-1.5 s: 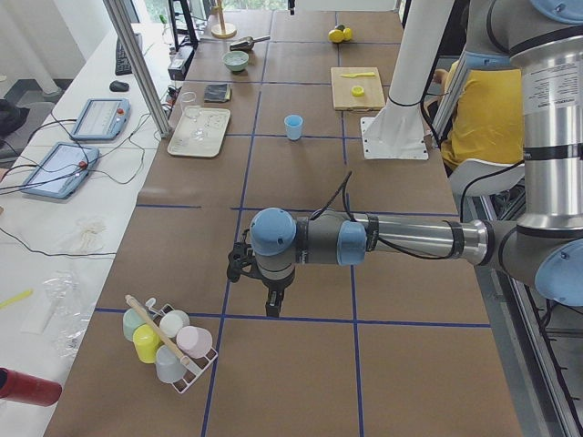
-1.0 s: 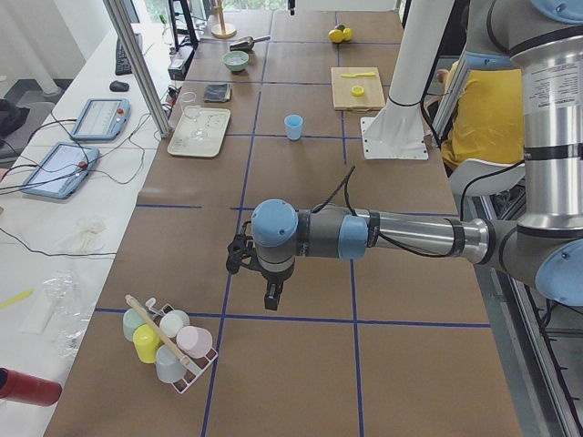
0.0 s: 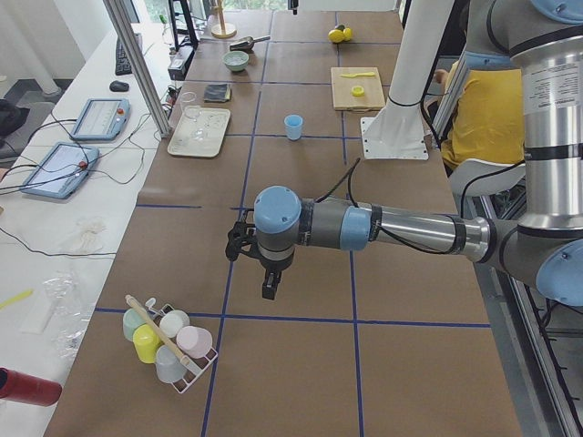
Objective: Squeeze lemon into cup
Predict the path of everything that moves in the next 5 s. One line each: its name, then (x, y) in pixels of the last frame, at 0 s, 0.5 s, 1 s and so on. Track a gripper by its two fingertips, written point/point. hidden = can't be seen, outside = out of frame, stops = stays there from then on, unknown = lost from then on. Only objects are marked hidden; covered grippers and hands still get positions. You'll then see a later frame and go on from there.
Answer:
robot's left gripper: (271, 292)/(280, 260) (264, 284)/(276, 253) (263, 283)/(276, 252) (263, 281)/(276, 251) (262, 277)/(275, 247) (262, 278)/(275, 248) (263, 279)/(276, 249) stops
robot's right gripper: (297, 17)/(294, 11) (302, 30)/(301, 24) (317, 58)/(317, 52) (340, 80)/(341, 73) (355, 86)/(357, 78) (359, 97)/(360, 88) stops

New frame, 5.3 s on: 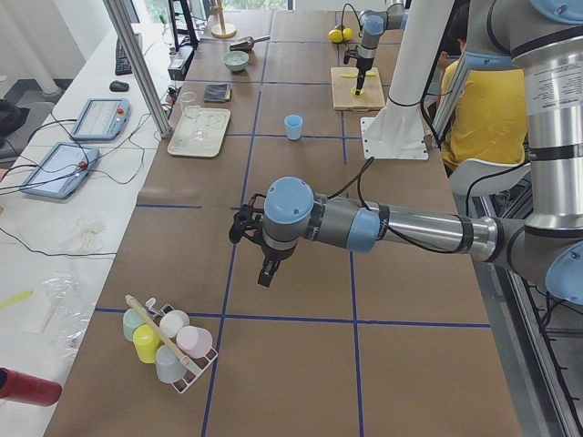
yellow lemon slice: (357, 89) (357, 89) (357, 89) (357, 89) (356, 88) (352, 86) (348, 83) (343, 81) (329, 85) (313, 93) (301, 101)
robot's right gripper: (358, 96)/(360, 87) (358, 96)/(359, 90) (357, 95)/(358, 89) (357, 92)/(357, 88) (357, 89)/(357, 84) (357, 85)/(358, 81) (355, 82)/(356, 78) (345, 80)/(347, 77) (328, 87)/(331, 84) (311, 92)/(315, 89) (297, 100)/(301, 97)

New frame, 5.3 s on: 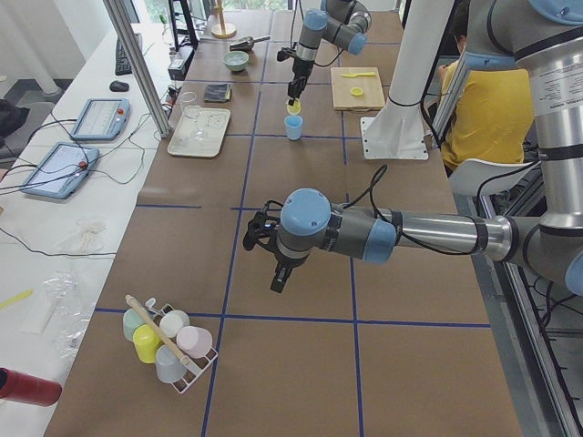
steel muddler with black tip: hidden hidden hidden hidden hidden (281, 228) (281, 228) (281, 228) (281, 227) (281, 202) (281, 162)
robot's left gripper: (278, 284)/(291, 254) (278, 283)/(291, 253) (279, 281)/(292, 250) (279, 280)/(292, 249) (268, 265)/(277, 235) (254, 241)/(263, 218) (261, 234)/(263, 214) (265, 238)/(267, 221) (266, 238)/(267, 224) (262, 228)/(263, 222) (260, 180)/(261, 174)
robot's right gripper: (292, 107)/(297, 103) (290, 114)/(294, 111) (293, 118)/(298, 113) (293, 118)/(300, 112) (300, 103)/(306, 97) (300, 80)/(305, 73) (299, 68)/(302, 60) stops

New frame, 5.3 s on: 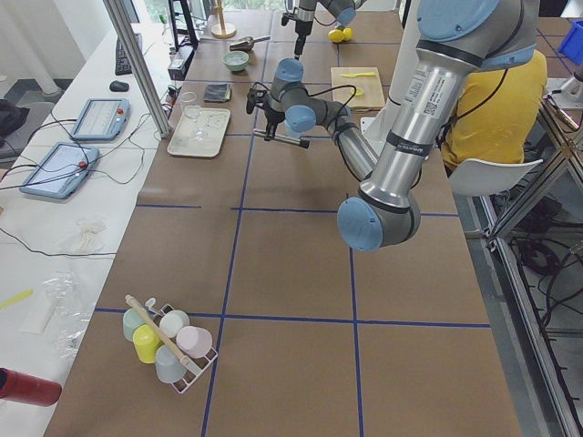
steel muddler with black tip: (281, 138) (279, 117) (278, 96) (283, 96) (286, 100) (289, 104) (291, 109) (292, 107) (290, 101) (289, 95) (284, 124)
robot's left gripper: (266, 143)/(267, 137) (266, 110)/(268, 104) (267, 92)/(270, 87) (274, 89)/(276, 85) (275, 94)/(277, 89) (280, 102)/(282, 98) (284, 107)/(286, 103) (285, 103)/(287, 99) (285, 84)/(287, 80) (280, 81)/(283, 77) (268, 120)/(272, 116)
robot's right gripper: (298, 64)/(301, 57) (298, 64)/(301, 56) (298, 63)/(302, 56) (298, 58)/(302, 51) (298, 53)/(301, 46) stops

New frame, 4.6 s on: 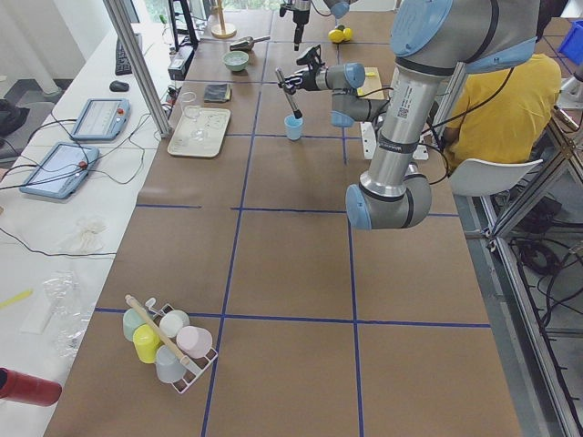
steel muddler with black tip: (289, 94) (283, 132) (279, 171) (293, 208) (290, 221) (286, 232) (281, 243) stops
robot's left gripper: (279, 86)/(283, 82) (265, 127)/(270, 124) (266, 167)/(270, 163) (278, 206)/(282, 200) (270, 236)/(272, 230) (265, 248)/(266, 242) (266, 250)/(267, 243) (265, 249)/(267, 243) (266, 251)/(267, 244) (265, 254)/(268, 239) (256, 247)/(263, 225)

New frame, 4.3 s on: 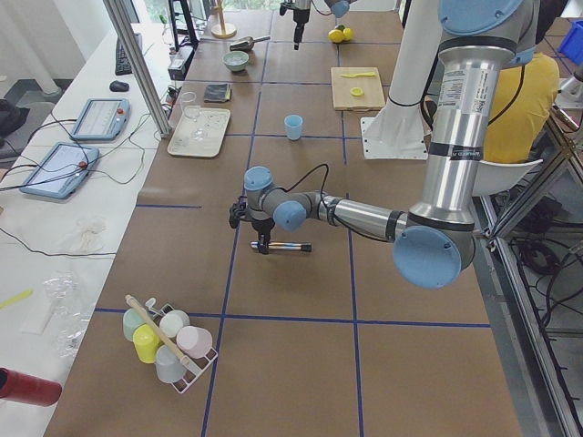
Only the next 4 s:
robot's left gripper: (266, 253)/(268, 241) (262, 249)/(268, 229) (248, 266)/(259, 240) (252, 309)/(265, 277) (261, 322)/(271, 289) (262, 329)/(271, 294) (265, 312)/(274, 279) (273, 299)/(283, 267) (269, 303)/(282, 271)
robot's right gripper: (298, 52)/(301, 44) (297, 50)/(300, 43) (292, 32)/(294, 25) (296, 10)/(296, 3) (302, 9)/(301, 2) (299, 10)/(299, 3) (302, 9)/(301, 2) (309, 10)/(308, 2) (310, 9)/(308, 0)

